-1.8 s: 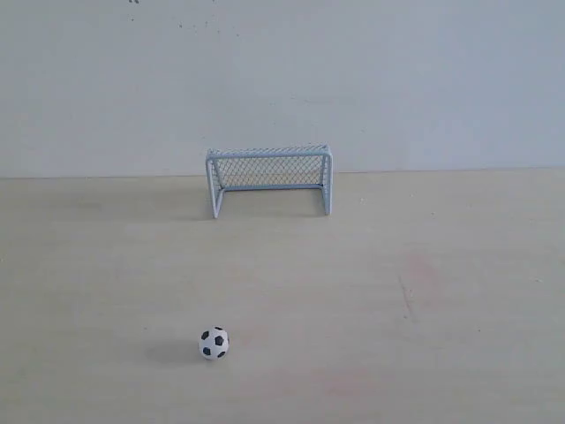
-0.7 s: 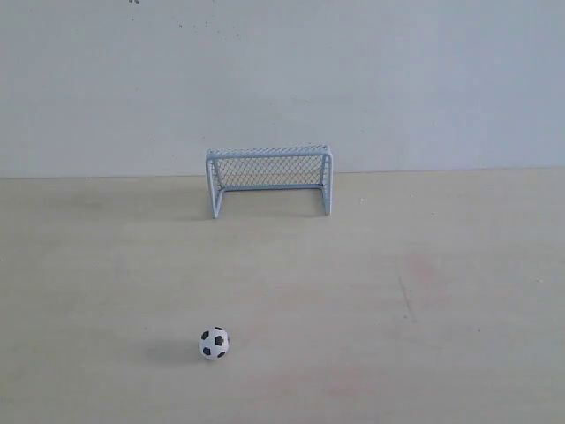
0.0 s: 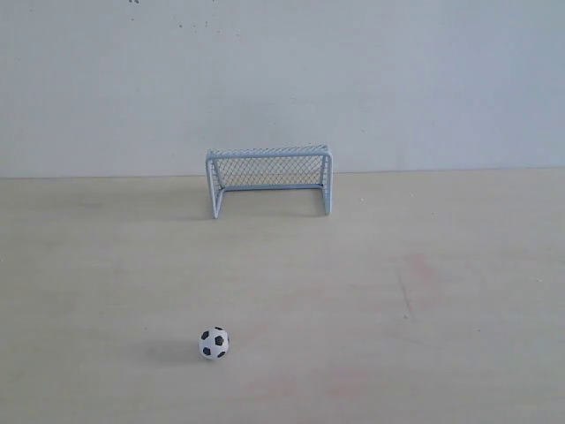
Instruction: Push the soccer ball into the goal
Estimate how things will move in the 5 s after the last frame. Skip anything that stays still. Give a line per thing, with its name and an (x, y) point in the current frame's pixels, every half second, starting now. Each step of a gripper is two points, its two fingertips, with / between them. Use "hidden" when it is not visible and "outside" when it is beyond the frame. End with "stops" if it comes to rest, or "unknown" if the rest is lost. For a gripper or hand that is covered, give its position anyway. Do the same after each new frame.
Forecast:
small black and white soccer ball: (214, 343) (214, 343) (214, 343) (214, 343) (214, 343) (214, 343) (214, 343) (214, 343) (214, 343) (214, 343) (264, 260)
robot's left gripper: outside outside outside outside outside outside (101, 283)/(100, 288) (174, 361)/(172, 365) (193, 387)/(191, 391) (198, 385)/(196, 389) (234, 290)/(233, 293)

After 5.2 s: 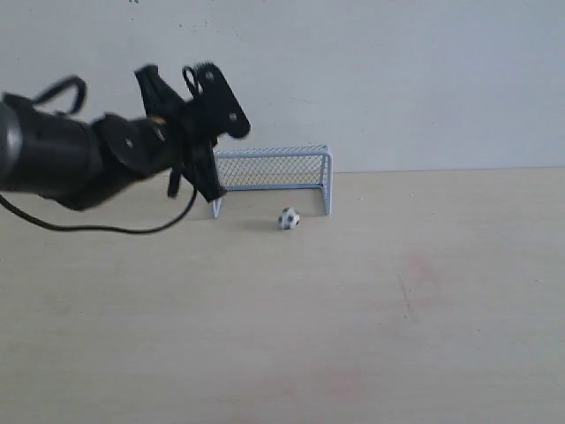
small black and white soccer ball: (289, 218) (309, 231) (317, 284) (324, 364) hidden hidden hidden hidden hidden hidden hidden
robot's left gripper: (220, 121)/(221, 124) (178, 118)/(180, 122) (101, 131)/(105, 136) outside outside outside outside outside outside outside outside

